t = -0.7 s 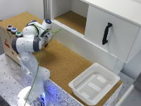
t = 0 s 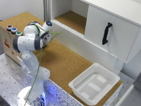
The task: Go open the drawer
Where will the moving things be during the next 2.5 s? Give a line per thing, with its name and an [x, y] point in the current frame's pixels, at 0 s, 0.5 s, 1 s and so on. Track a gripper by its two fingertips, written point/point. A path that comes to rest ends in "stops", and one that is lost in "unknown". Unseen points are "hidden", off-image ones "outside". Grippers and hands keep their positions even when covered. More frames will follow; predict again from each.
wooden drawer with black handle: hidden hidden hidden [34, 44] [37, 47] [39, 48]
gripper: [43, 42]/[40, 38] [42, 40]/[41, 39] [44, 42]/[43, 40] [49, 45]/[48, 43] [53, 47]/[52, 46] [56, 51]/[54, 48]

